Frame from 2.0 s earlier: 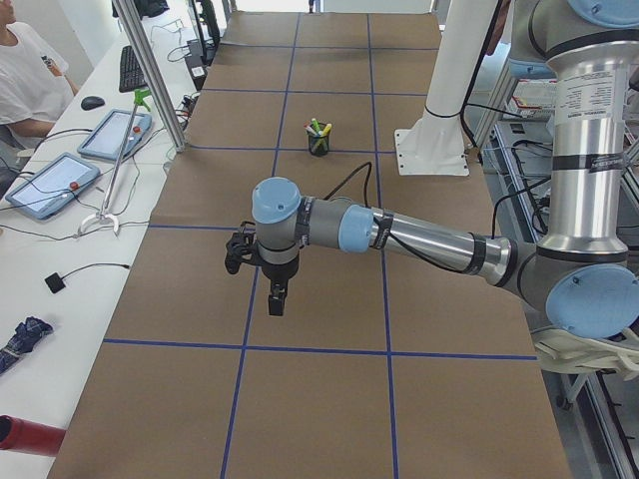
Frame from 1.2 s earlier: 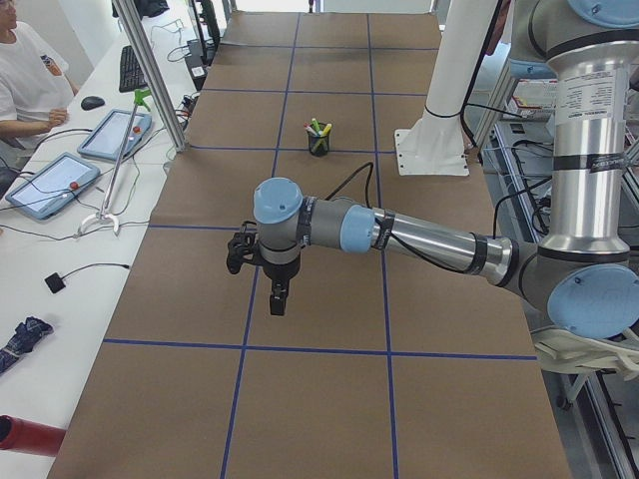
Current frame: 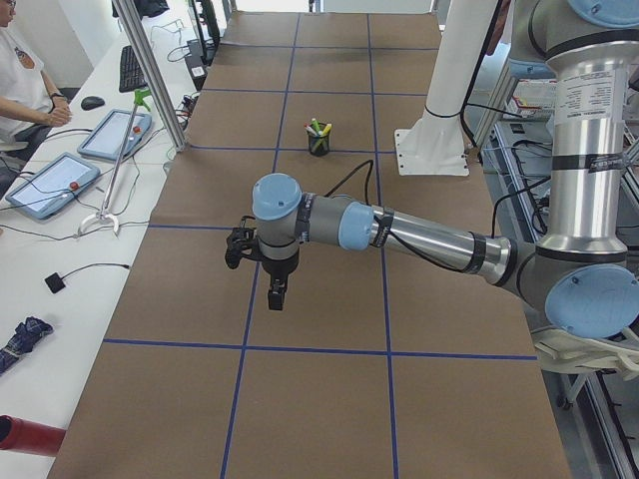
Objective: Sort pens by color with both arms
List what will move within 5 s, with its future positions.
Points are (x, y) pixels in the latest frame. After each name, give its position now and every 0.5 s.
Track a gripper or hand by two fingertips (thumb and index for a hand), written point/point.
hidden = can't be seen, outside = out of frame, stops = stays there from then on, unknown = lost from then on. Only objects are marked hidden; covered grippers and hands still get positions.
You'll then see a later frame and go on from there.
hand on the left: (67, 113)/(71, 119) (69, 103)/(73, 108) (71, 92)/(76, 98) outside outside (74, 89)/(79, 92) outside outside outside outside outside
hand on the right: (62, 109)/(69, 115) (66, 100)/(73, 105) (71, 91)/(77, 94) outside outside (79, 85)/(85, 84) outside outside outside outside outside
robot's right gripper: (312, 15)/(312, 8) (311, 18)/(312, 12) (311, 32)/(312, 26) (314, 66)/(315, 58) (329, 98)/(328, 86) (327, 127)/(324, 114) (323, 136)/(318, 124) (322, 140)/(317, 128) stops

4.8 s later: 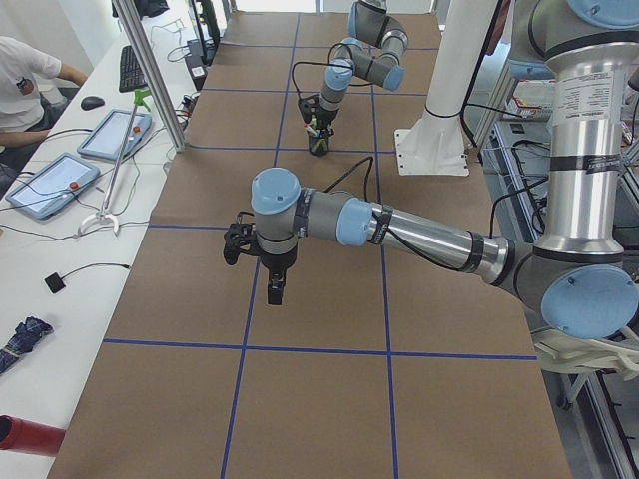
blue marker pen: (319, 141) (319, 139) (319, 138) (319, 134) (318, 121) (307, 98) (273, 98) (247, 99) (252, 105) (258, 111) (260, 111)
robot's right gripper: (321, 139)/(318, 131) (321, 138)/(319, 133) (321, 136)/(319, 132) (323, 127)/(322, 123) (326, 116)/(325, 112) (313, 89)/(312, 85) (278, 87)/(277, 83) (251, 94)/(251, 91) (255, 102)/(256, 99) (268, 109)/(268, 106) (271, 110)/(271, 107)

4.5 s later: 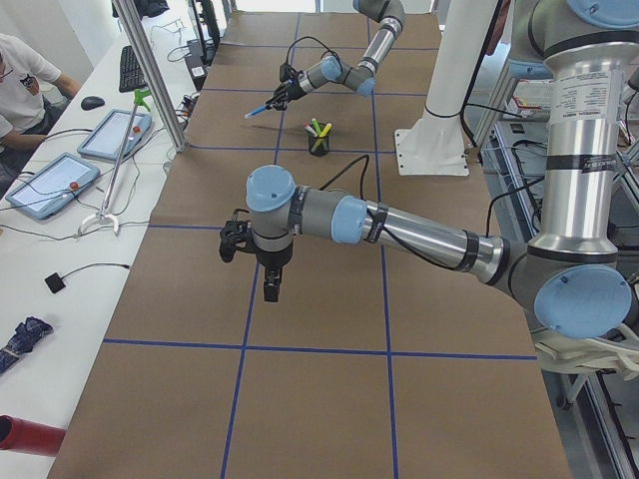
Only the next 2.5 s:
blue marker pen: (258, 111) (260, 111) (262, 112) (265, 113) (266, 116) (267, 119)
robot's left gripper: (273, 298)/(278, 265) (270, 295)/(275, 262) (269, 293)/(274, 260) (269, 292)/(274, 259) (268, 292)/(274, 259) (262, 280)/(265, 247)
robot's right gripper: (268, 109)/(268, 106) (271, 110)/(271, 107) (273, 110)/(274, 107) (274, 111)/(274, 107) (275, 113)/(276, 106) (280, 104)/(280, 95)

